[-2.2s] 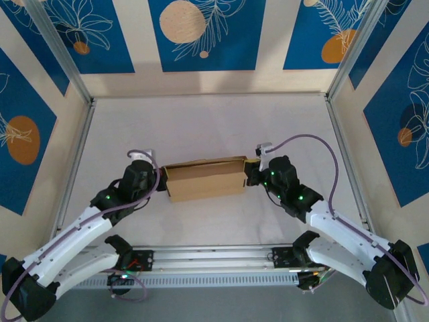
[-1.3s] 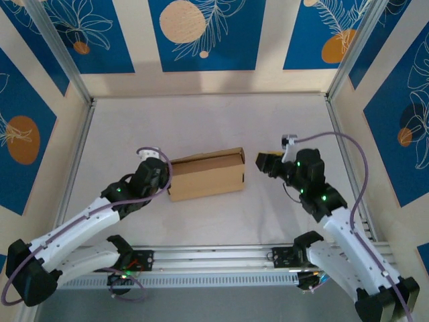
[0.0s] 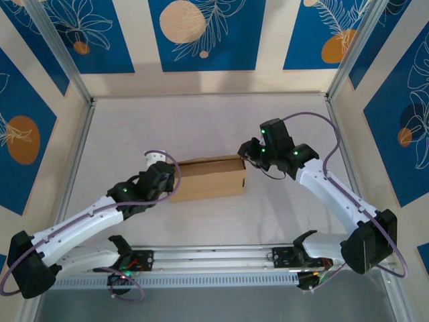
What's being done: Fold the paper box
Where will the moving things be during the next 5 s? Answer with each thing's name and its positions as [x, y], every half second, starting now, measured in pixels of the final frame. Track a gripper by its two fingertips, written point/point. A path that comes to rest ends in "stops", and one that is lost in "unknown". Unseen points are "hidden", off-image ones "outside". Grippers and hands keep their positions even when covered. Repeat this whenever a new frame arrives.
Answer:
robot's right gripper: [240, 153]/[245, 156] [240, 158]/[244, 160] [241, 156]/[249, 157] [239, 163]/[249, 161] [241, 171]/[247, 170] [245, 169]/[245, 169] [246, 166]/[251, 165] [248, 165]/[248, 165] [246, 166]/[247, 166] [247, 169]/[248, 169] [252, 168]/[252, 167]

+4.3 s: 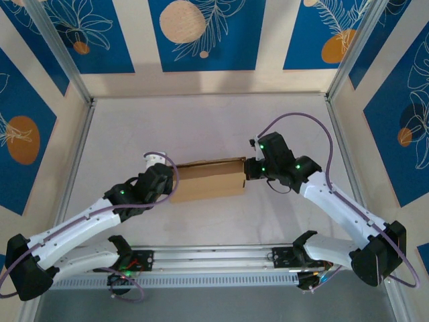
robot's right gripper: [247, 167]/[247, 167] [250, 169]/[250, 169] [250, 168]/[250, 168] [247, 166]/[247, 167] [245, 163]/[253, 165] [244, 167]/[249, 167] [244, 165]/[245, 165] [246, 166]/[247, 166] [246, 169]/[247, 169] [241, 173]/[255, 171] [242, 159]/[256, 167]

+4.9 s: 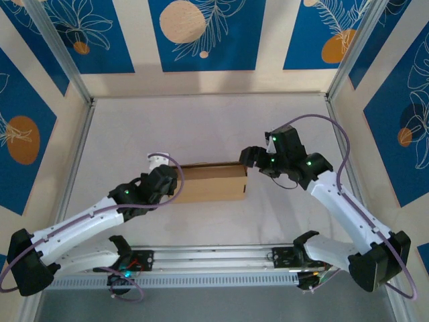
robot's left gripper: [164, 172]/[164, 172] [164, 173]/[164, 173] [163, 176]/[165, 176] [160, 178]/[165, 179] [151, 168]/[163, 166] [159, 176]/[165, 174] [161, 177]/[166, 176] [162, 177]/[166, 176] [162, 178]/[167, 176] [152, 182]/[164, 181] [157, 183]/[169, 183]
robot's right gripper: [242, 159]/[256, 165] [242, 162]/[252, 167] [243, 167]/[249, 170] [243, 168]/[248, 170] [243, 170]/[249, 172] [243, 172]/[249, 174] [244, 175]/[255, 178] [244, 174]/[250, 176] [246, 175]/[252, 177] [249, 174]/[259, 176] [244, 173]/[255, 175]

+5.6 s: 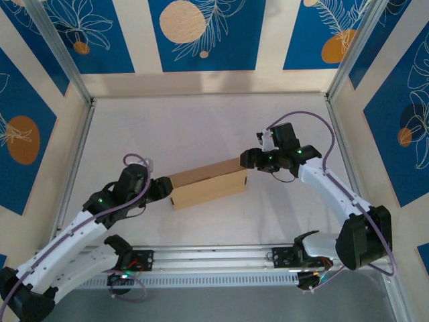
brown cardboard box: [208, 183] [210, 173] [212, 167] [214, 180] [213, 177] [211, 163] stops
robot's left gripper: [159, 187]/[170, 183] [169, 178]/[174, 177] [172, 173]/[174, 173] [167, 179]/[176, 178] [171, 181]/[183, 180] [175, 164]/[184, 162] [156, 147]/[180, 144] [119, 163]/[144, 164] [127, 158]/[150, 159] [127, 151]/[150, 152] [128, 151]/[151, 152]
robot's right gripper: [241, 162]/[252, 164] [242, 162]/[247, 163] [245, 170]/[250, 169] [249, 174]/[261, 174] [243, 177]/[254, 181] [238, 163]/[246, 167] [240, 141]/[260, 144] [263, 154]/[287, 150] [271, 158]/[293, 157] [270, 148]/[291, 147] [269, 149]/[290, 147]

